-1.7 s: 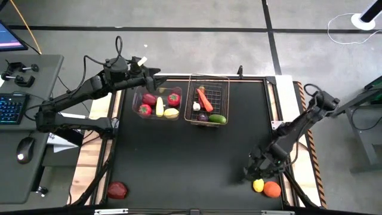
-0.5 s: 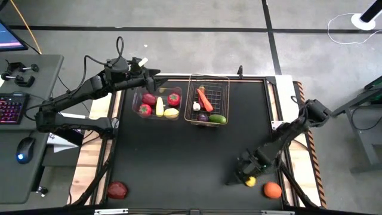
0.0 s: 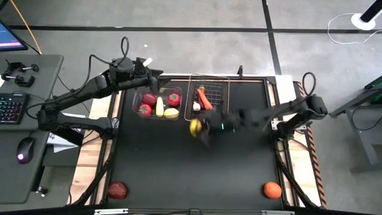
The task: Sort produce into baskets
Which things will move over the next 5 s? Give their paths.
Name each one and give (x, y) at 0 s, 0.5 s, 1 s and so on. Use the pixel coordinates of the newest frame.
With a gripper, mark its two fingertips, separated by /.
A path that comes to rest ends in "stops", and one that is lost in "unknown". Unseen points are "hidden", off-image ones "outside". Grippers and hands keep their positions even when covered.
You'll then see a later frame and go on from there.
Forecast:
yellow lemon: (195, 127) (172, 99) (167, 98) (166, 103) (164, 108) stops
dark red pomegranate: (117, 191) (117, 191) (117, 191) (117, 191) (117, 191) (117, 191) (117, 191) (117, 191) hidden (138, 138) (149, 90)
robot's left gripper: (163, 72)/(171, 78) (154, 60)/(151, 70) (151, 64)/(150, 73) (151, 65)/(151, 74) (148, 117)/(152, 127) (120, 158)/(116, 174) (115, 173)/(109, 191) (117, 180)/(111, 197) (116, 181)/(112, 196) (135, 125)/(139, 138) (147, 86)/(155, 96)
robot's right gripper: (193, 131)/(196, 125) (170, 97)/(173, 91) (159, 93)/(163, 89) (157, 90)/(164, 84) (175, 73)/(180, 63) (194, 75)/(200, 64) (195, 77)/(201, 66) (196, 78)/(201, 66) (197, 79)/(202, 68) (201, 74)/(208, 62) (202, 74)/(209, 62)

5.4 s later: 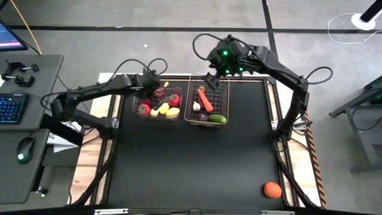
round orange: (272, 190) (272, 190) (272, 190) (272, 190) (272, 190) (272, 190) (273, 190) (275, 192) (277, 193) (273, 191) (240, 138)
robot's left gripper: (151, 92)/(159, 100) (150, 88)/(159, 98) (153, 90)/(160, 98) (152, 88)/(159, 97) (158, 90)/(164, 98) (176, 75)/(180, 83) (177, 75)/(181, 83) (177, 75)/(181, 82) (178, 72)/(181, 79) (165, 56)/(166, 64) (142, 44)/(140, 54)
robot's right gripper: (202, 78)/(210, 67) (206, 78)/(213, 66) (206, 78)/(213, 66) (206, 78)/(213, 67) (218, 86)/(225, 74) (240, 125)/(249, 116) (264, 180)/(272, 170) (271, 195)/(278, 184) (274, 199)/(279, 186) (274, 198)/(278, 187) (241, 155)/(243, 144)

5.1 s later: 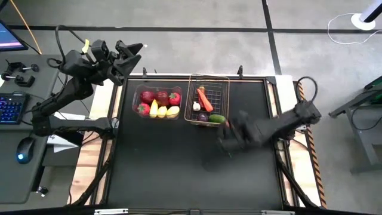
round orange: (232, 125) (199, 111) (166, 97) (163, 98) (153, 106) stops
robot's left gripper: (142, 44)/(140, 54) (150, 69)/(145, 80) (143, 88)/(143, 89) (143, 92)/(143, 92) (140, 91)/(140, 91) (145, 94)/(145, 94) (154, 107)/(154, 107) (150, 108)/(150, 108) (149, 107)/(149, 107) (148, 108)/(148, 108) (147, 110)/(147, 110)
robot's right gripper: (229, 138)/(233, 127) (170, 99)/(175, 92) (165, 100)/(170, 93) (165, 98)/(171, 91) (165, 94)/(173, 87) (183, 89)/(189, 77) (215, 93)/(223, 82) (237, 112)/(245, 104) (237, 126)/(238, 124) (233, 119)/(233, 119) (236, 124)/(236, 124)

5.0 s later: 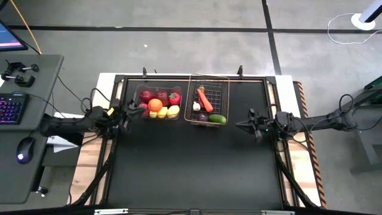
robot's left gripper: (147, 110)/(147, 110) (149, 113)/(149, 113) (151, 118)/(151, 118) (151, 118)/(151, 118) (151, 118)/(151, 118) (151, 118)/(151, 118) (151, 118)/(151, 118) (151, 120)/(151, 120) (151, 125)/(151, 125) stops

